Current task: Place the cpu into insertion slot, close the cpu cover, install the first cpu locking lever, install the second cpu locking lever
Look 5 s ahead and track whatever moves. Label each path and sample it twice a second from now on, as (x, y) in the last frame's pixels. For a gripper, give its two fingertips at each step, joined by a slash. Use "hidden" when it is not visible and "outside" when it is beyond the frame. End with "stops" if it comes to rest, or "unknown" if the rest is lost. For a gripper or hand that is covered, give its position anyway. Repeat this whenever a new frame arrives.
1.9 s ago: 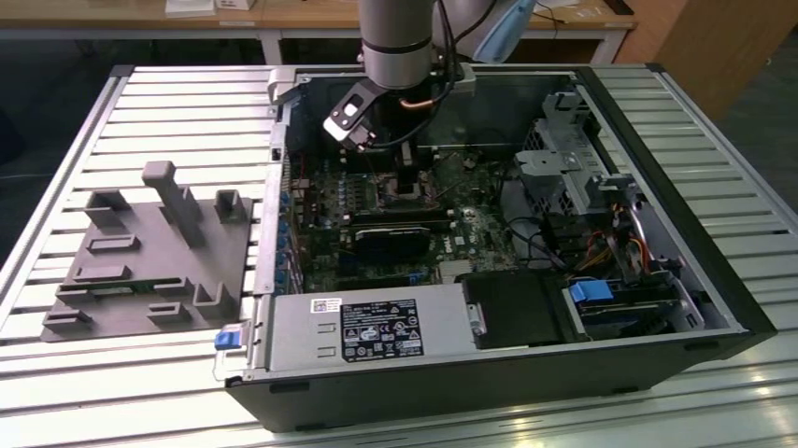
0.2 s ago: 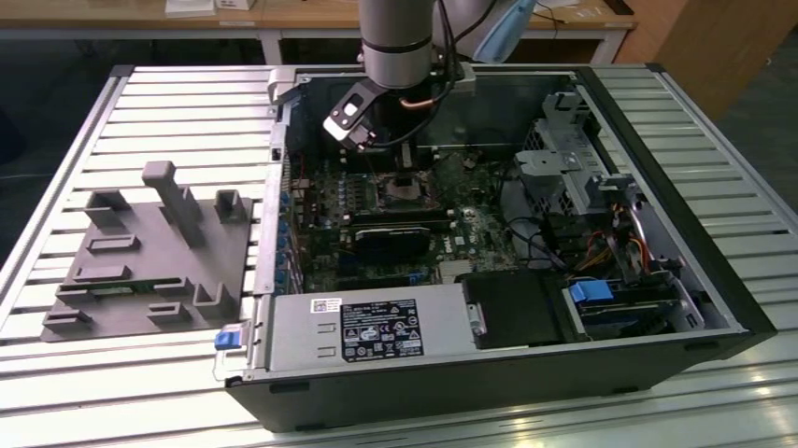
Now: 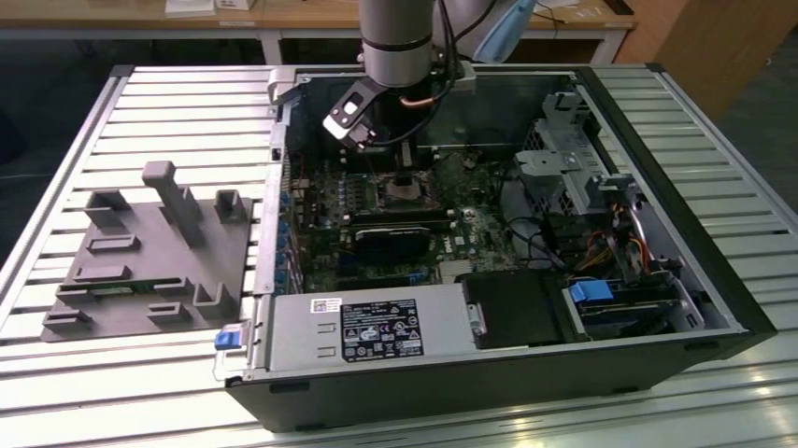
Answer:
gripper: (406, 184)/(406, 183) (407, 178)/(407, 178) (407, 172)/(407, 172) (408, 166)/(408, 166) (408, 163)/(408, 163) (411, 163)/(411, 163) (412, 163)/(412, 163) stops

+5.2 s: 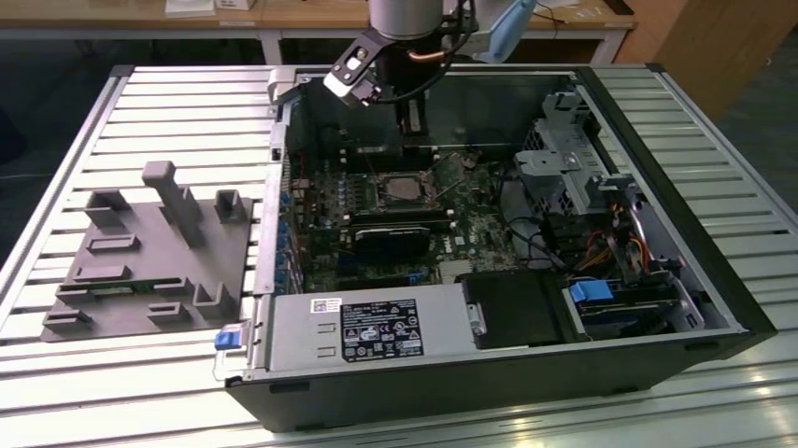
gripper: (412, 156)/(412, 156) (418, 156)/(418, 156) (428, 156)/(428, 156) (437, 156)/(437, 155) (445, 155)/(445, 155) (453, 155)/(453, 155) (461, 155)/(461, 155) (469, 154)/(469, 154) (477, 154)/(477, 154) stops

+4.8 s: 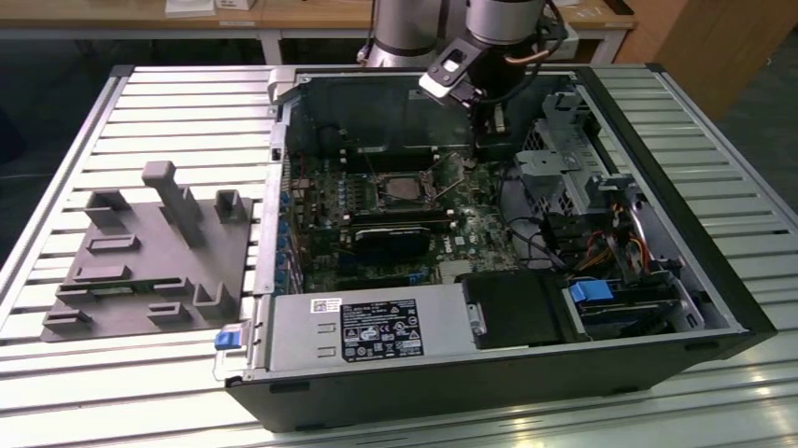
metal CPU socket cover: (446, 175) (446, 175) (446, 175) (446, 175) (446, 175) (445, 175) (443, 174) (443, 174) (432, 173) (423, 175) (416, 179)
gripper: (480, 157)/(480, 157) (479, 160)/(479, 160) (478, 163)/(478, 163) (478, 166)/(478, 165) (477, 168)/(477, 168) (476, 168)/(476, 168) (467, 169)/(467, 169) (466, 169)/(466, 169) (451, 170)/(451, 170) (443, 170)/(443, 170) (438, 170)/(438, 170)

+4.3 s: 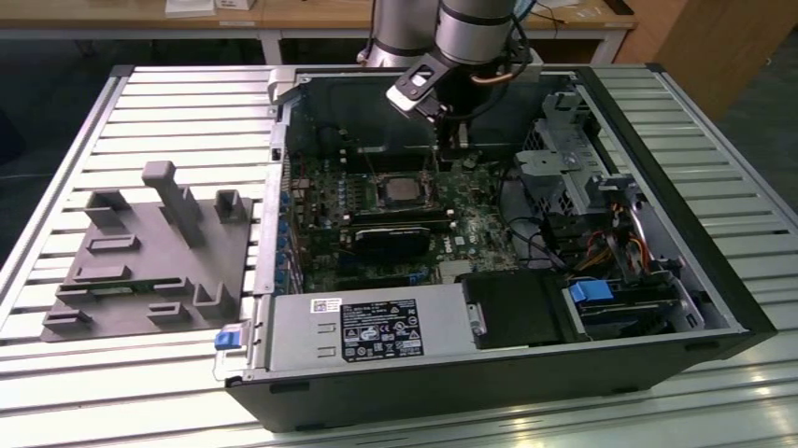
metal CPU socket cover: (425, 173) (419, 177) (413, 181) (406, 185) stops
gripper: (445, 170)/(445, 170) (439, 170)/(439, 170) (436, 170)/(436, 170) (434, 170)/(434, 170) (427, 171)/(427, 171) (420, 172)/(420, 172) (413, 175)/(413, 174) (409, 178)/(409, 178) stops

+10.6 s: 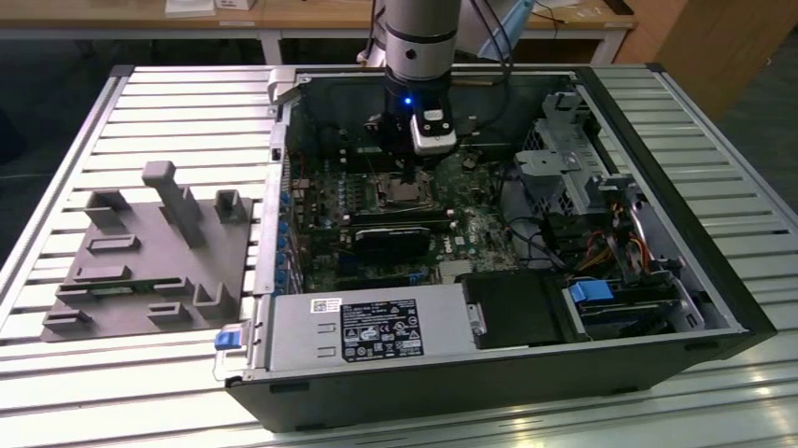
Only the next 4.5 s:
gripper: (411, 180)/(411, 180) (411, 180)/(411, 180) (412, 180)/(411, 180) (411, 180)/(411, 180) (411, 178)/(411, 178) (411, 179)/(411, 179) (410, 181)/(410, 181) (405, 182)/(405, 182) (400, 182)/(400, 182) (395, 183)/(395, 183)

